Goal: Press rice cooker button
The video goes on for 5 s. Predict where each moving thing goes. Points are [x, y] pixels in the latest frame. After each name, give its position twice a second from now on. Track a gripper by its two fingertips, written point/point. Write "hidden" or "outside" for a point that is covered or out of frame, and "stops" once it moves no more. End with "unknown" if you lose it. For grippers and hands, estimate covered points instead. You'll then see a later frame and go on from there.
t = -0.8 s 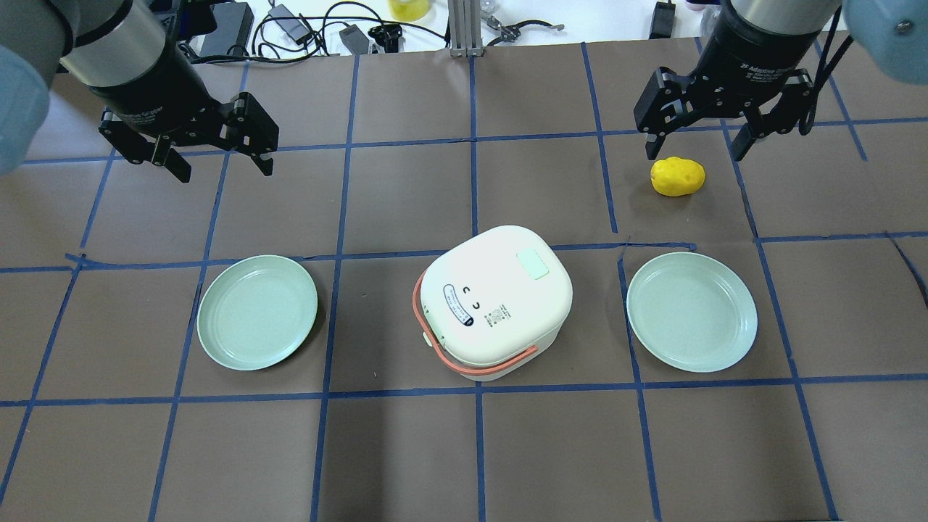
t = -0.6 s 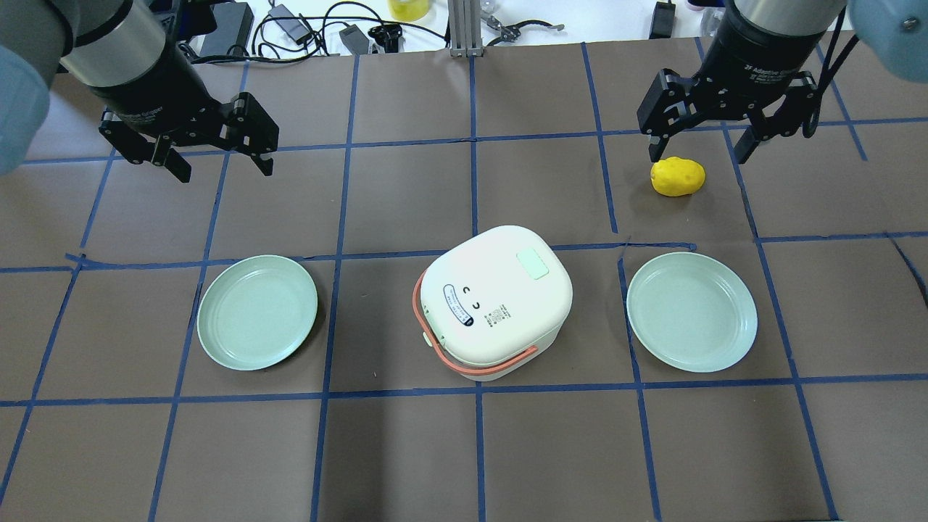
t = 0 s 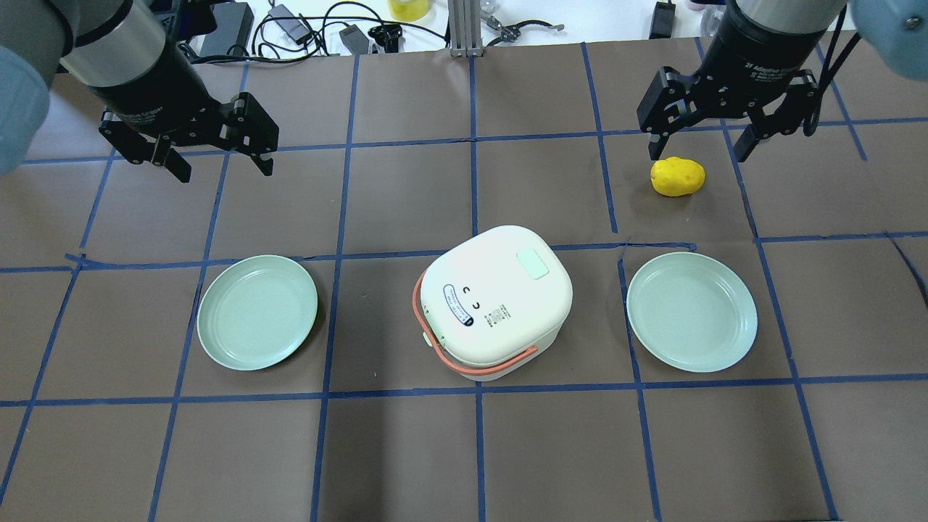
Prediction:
robot's right gripper: [656, 153]/[735, 155] [657, 150]/[736, 152] [656, 152]/[735, 154] [657, 149]/[732, 152] [664, 159]/[689, 160] [619, 183]/[619, 183] [569, 206]/[569, 206] [550, 237]/[550, 237] [542, 256]/[542, 256] [536, 260]/[536, 260] [534, 260]/[534, 260]

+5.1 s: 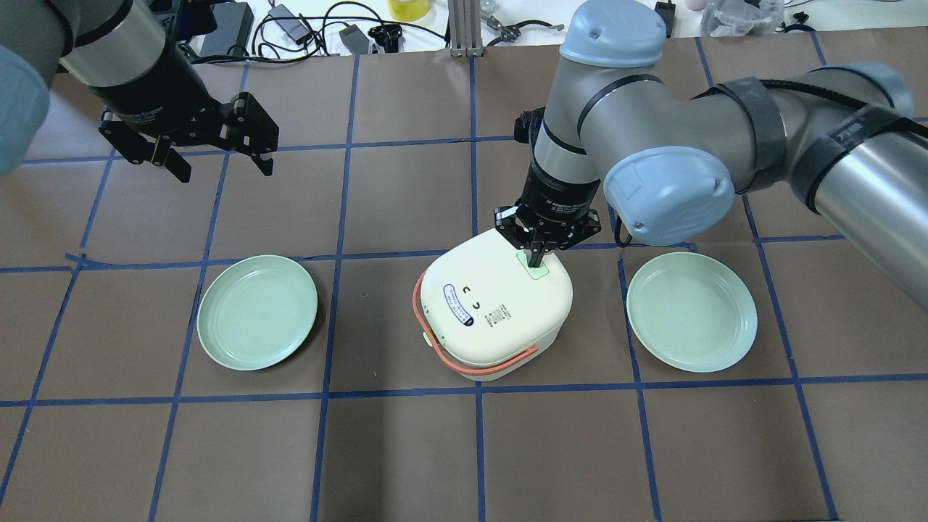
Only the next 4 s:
white rice cooker lid: [496, 294] [496, 294] [496, 294] [483, 287] [439, 291] stops
robot's right gripper: [534, 260]/[534, 260] [534, 262]/[534, 262] [532, 253]/[532, 253] [497, 202]/[533, 207] [515, 152]/[592, 162] [618, 131]/[696, 136] [665, 134]/[747, 136] stops

